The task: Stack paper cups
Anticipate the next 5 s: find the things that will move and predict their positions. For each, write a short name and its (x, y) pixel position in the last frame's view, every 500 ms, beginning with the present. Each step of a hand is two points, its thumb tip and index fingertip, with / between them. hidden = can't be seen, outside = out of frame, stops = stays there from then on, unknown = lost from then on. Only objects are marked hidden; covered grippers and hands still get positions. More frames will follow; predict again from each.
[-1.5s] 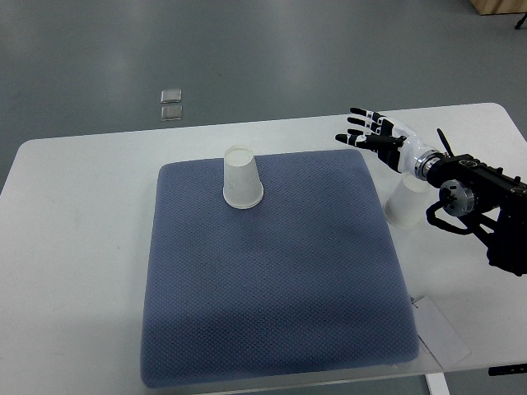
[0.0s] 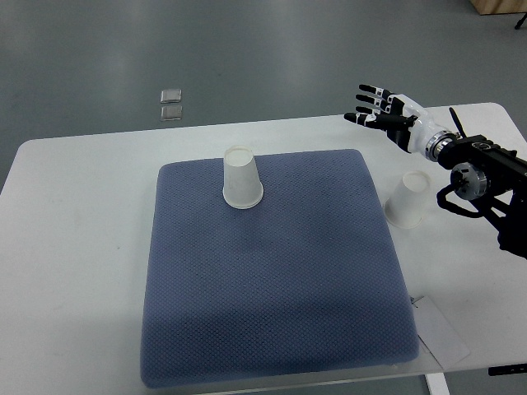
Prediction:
white paper cup: (408, 199) (408, 199) (408, 199) (408, 199) (408, 199) (407, 193) (385, 138) (309, 79) (246, 101) (240, 125) (238, 147)
white and black robot hand: (345, 116)/(360, 86) (384, 128)/(385, 82) (408, 174)/(387, 127) (423, 200)/(392, 157) (422, 202)/(393, 167) (418, 196)/(394, 170) (396, 142)/(373, 119) (322, 82)/(293, 59) (258, 104)/(226, 84) (250, 127)/(218, 110) (249, 144)/(213, 125)

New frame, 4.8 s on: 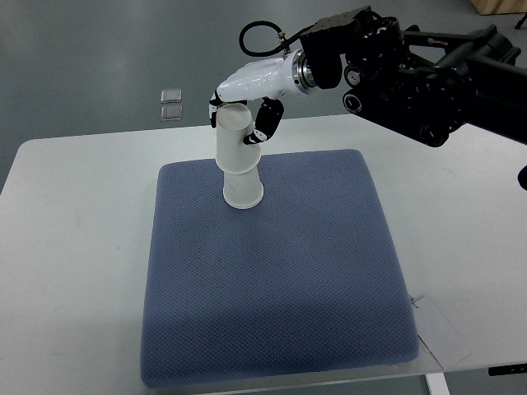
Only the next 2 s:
white paper cup: (236, 139) (240, 159) (242, 174) stops
white and black robot hand: (245, 141)/(213, 125) (255, 148)/(214, 124) (281, 148)/(239, 112) (350, 116)/(341, 75) (371, 95)/(389, 68)

